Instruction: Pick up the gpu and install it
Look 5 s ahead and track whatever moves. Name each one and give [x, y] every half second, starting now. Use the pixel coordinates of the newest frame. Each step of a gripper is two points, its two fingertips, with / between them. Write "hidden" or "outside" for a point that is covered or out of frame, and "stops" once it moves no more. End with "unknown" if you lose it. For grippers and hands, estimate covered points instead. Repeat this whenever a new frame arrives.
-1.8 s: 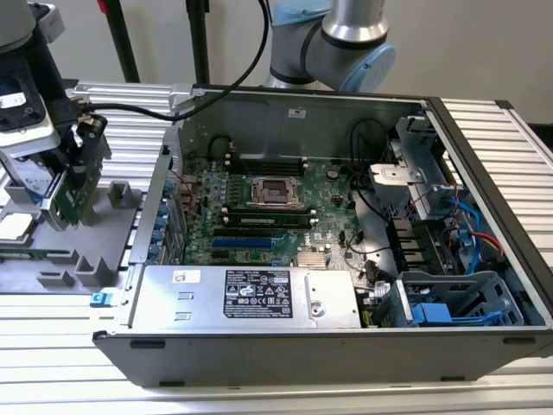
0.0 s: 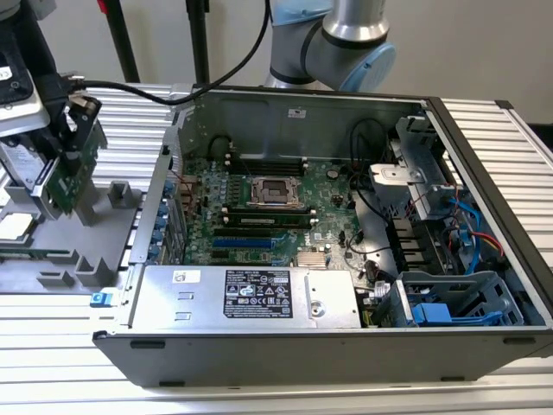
green graphics card: [69, 171] [67, 168] [66, 164] [64, 161] [62, 157] [60, 154] [59, 150] [57, 146] [55, 143] [53, 139] [51, 136]
gripper: [63, 167]/[63, 167] [61, 163]/[61, 163] [59, 159]/[59, 159] [57, 155]/[57, 155] [56, 151]/[56, 151] [54, 147]/[54, 147] [52, 143]/[52, 143] [50, 140]/[50, 140] [49, 136]/[49, 136] [47, 133]/[47, 133] [46, 131]/[46, 131]

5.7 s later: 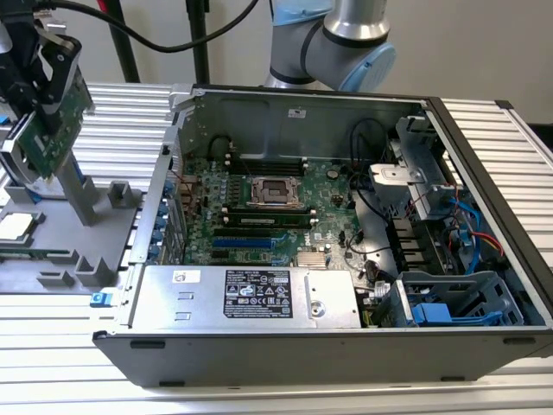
green graphics card: [48, 131] [46, 127] [45, 125] [45, 125] [45, 125] [49, 125] [58, 126] [67, 126] [76, 126] [87, 126] [98, 127]
gripper: [43, 126]/[43, 126] [41, 121]/[41, 121] [40, 118]/[40, 118] [40, 118]/[40, 118] [40, 118]/[40, 118] [42, 118]/[42, 118] [50, 118]/[50, 118] [60, 118]/[60, 118] [71, 119]/[71, 119] [81, 119]/[81, 119] [92, 120]/[92, 120]

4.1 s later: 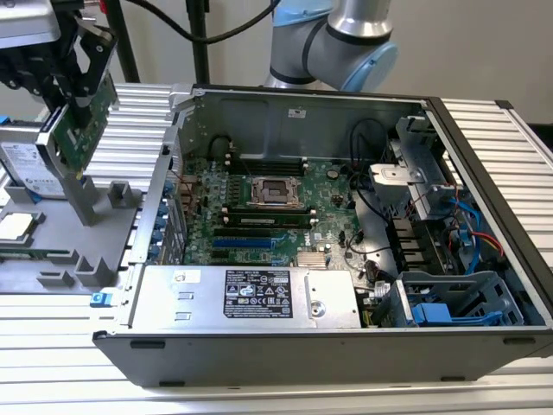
green graphics card: [78, 126] [89, 127] [100, 127] [112, 127] [123, 127] [134, 127] [144, 128] [155, 128] [166, 128] [176, 128] [185, 129]
gripper: [73, 119]/[73, 119] [83, 119]/[83, 119] [95, 120]/[95, 120] [106, 120]/[106, 120] [117, 120]/[117, 120] [127, 121]/[127, 121] [139, 121]/[139, 121] [150, 122]/[150, 122] [161, 122]/[161, 122] [172, 123]/[172, 123] [183, 123]/[183, 123]

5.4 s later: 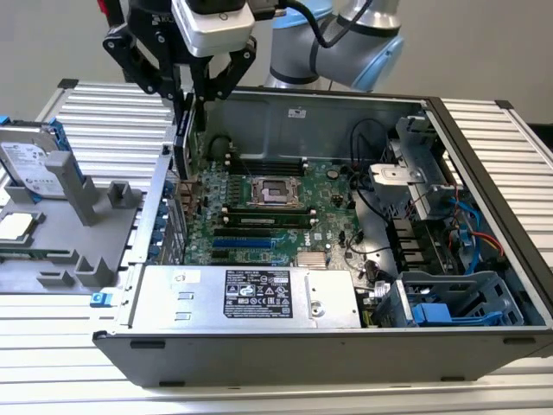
green graphics card: [193, 129] [203, 129] [213, 129] [224, 130] [235, 130] [246, 130] [257, 130] [268, 130] [278, 131] stops
gripper: [191, 123]/[191, 123] [202, 124]/[202, 124] [213, 124]/[213, 124] [223, 125]/[223, 125] [233, 125]/[233, 125] [246, 125]/[246, 125] [257, 126]/[257, 126] [267, 126]/[267, 126] [277, 127]/[277, 127] stops

